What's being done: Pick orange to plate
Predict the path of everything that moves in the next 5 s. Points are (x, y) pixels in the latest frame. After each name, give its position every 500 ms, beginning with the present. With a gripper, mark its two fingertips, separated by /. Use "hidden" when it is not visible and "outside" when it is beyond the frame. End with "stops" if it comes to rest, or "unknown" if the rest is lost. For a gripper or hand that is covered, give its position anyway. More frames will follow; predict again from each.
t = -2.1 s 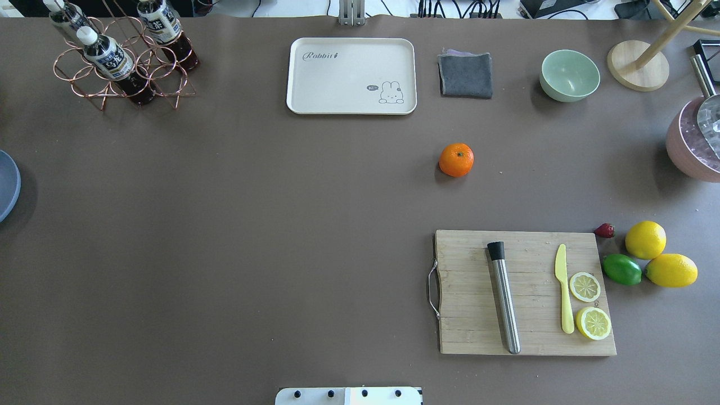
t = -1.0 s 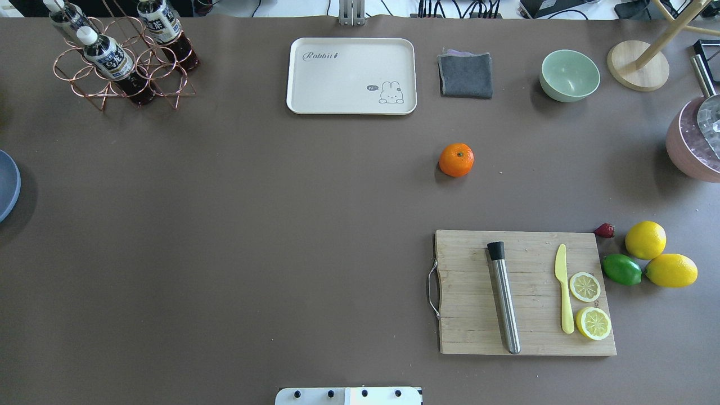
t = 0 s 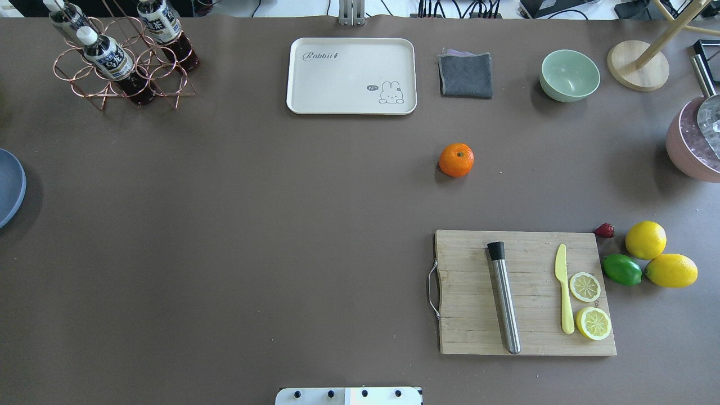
blue plate: (0, 188) (25, 158) (110, 131) (244, 153) (335, 215) (351, 235) (350, 238) stops
orange: (456, 160) (456, 160) (456, 160) (456, 160) (456, 160) (456, 160) (457, 160) (454, 157) (418, 169) (371, 198) (355, 227)
robot's left gripper: outside outside (57, 137)/(58, 137) (189, 164)/(190, 163) (283, 222)/(285, 222) (297, 243)/(299, 243) (298, 246)/(300, 245) (290, 246)/(310, 242) (265, 222)/(304, 214) (217, 189)/(256, 183) (208, 184)/(247, 177)
robot's right gripper: outside outside (635, 162)/(671, 151) (525, 165)/(564, 158) (479, 159)/(518, 154) (451, 154)/(490, 151) (443, 161)/(480, 157) (441, 159)/(471, 156) (405, 155)/(437, 156) (355, 195)/(389, 198) (338, 228)/(371, 229)

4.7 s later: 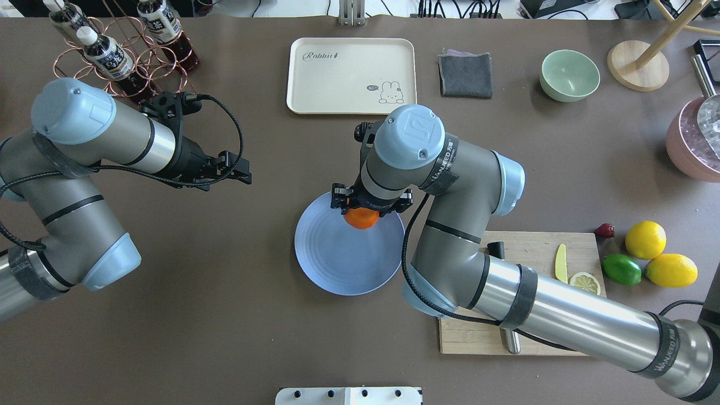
orange: (361, 211) (352, 234) (352, 240) stops
robot's left gripper: (212, 187)/(250, 181) (208, 183)/(246, 176) (206, 182)/(244, 175) (206, 182)/(244, 175) (196, 173)/(234, 168) (114, 146)/(153, 149) outside/(36, 159) outside outside outside outside
robot's right gripper: (346, 209)/(380, 211) (336, 234)/(369, 235) (335, 245)/(369, 245) (334, 246)/(372, 245) (368, 215)/(410, 218) (492, 167)/(533, 167) (640, 160)/(680, 154) outside outside outside outside

